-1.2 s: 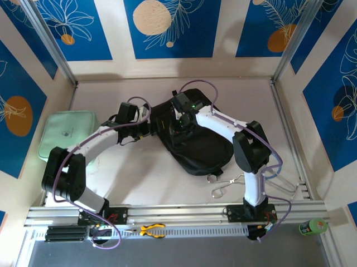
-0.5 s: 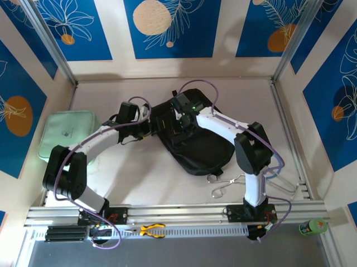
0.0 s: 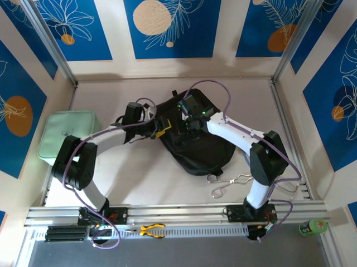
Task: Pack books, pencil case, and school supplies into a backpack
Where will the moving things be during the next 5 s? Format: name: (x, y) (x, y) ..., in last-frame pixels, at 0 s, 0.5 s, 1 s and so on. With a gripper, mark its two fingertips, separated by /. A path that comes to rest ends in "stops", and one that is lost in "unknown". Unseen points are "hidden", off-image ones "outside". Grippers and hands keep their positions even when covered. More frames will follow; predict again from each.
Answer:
black backpack: (196, 133) (197, 133) (197, 132) (197, 127) (197, 120) stops
robot's left gripper: (151, 127)/(159, 122) (160, 129)/(162, 128) (159, 130)/(159, 130) (159, 127)/(159, 126) (158, 105)/(159, 105) (126, 98)/(143, 95) (82, 130)/(103, 123) (76, 142)/(96, 136) (86, 137)/(106, 133) (88, 133)/(108, 129) (89, 132)/(109, 129)
robot's right gripper: (185, 125)/(186, 125) (185, 124)/(186, 124) (215, 119)/(215, 119) (220, 112)/(221, 112) (216, 104)/(216, 104) (212, 88)/(230, 92) (240, 115)/(260, 122) (243, 127)/(262, 133) (234, 124)/(253, 127) stops

